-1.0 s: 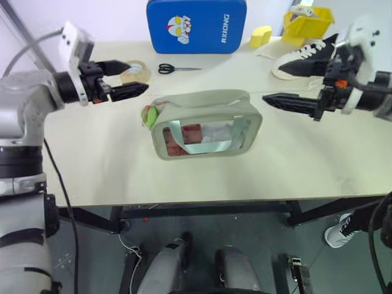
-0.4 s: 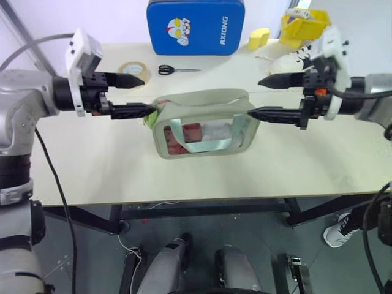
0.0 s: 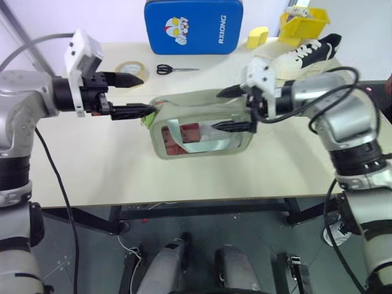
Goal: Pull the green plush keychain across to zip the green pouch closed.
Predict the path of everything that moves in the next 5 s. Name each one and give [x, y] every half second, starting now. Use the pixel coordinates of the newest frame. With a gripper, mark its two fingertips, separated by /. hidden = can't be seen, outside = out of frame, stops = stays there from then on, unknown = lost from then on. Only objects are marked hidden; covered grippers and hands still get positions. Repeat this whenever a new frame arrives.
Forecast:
green pouch with clear window: [202, 124] [204, 113] [200, 114] [207, 113] [208, 114] [207, 114] [206, 115] [204, 116] stops
green plush keychain: [149, 117] [153, 94] [156, 94] [159, 97] [159, 98] [157, 99] [163, 97] [178, 91] [192, 85] stops
left gripper: [144, 82]/[156, 109] [137, 81]/[151, 108] [137, 81]/[151, 107] [127, 79]/[144, 100] [128, 86]/[146, 101] [142, 92]/[157, 105] [153, 92]/[163, 103] [168, 82]/[176, 94] [171, 74]/[181, 88] [167, 89]/[174, 99] [163, 104]/[167, 109]
right gripper: [216, 96]/[211, 126] [219, 92]/[213, 100] [214, 98]/[210, 105] [226, 88]/[222, 107] [245, 88]/[240, 106] [248, 106]/[243, 112] [246, 108]/[242, 114] [244, 107]/[239, 114] [242, 104]/[237, 113] [238, 91]/[232, 106] [234, 77]/[228, 99]

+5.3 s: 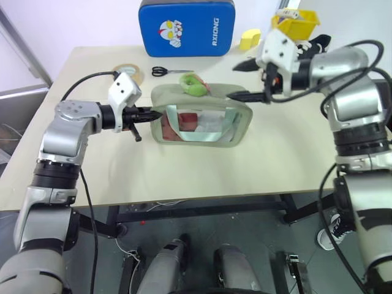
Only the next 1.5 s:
green plush keychain: [194, 85] [215, 89] [241, 95] [267, 101]
right gripper: [232, 69]/[225, 96] [230, 76]/[225, 97] [248, 90]/[245, 102] [266, 103]/[264, 107]

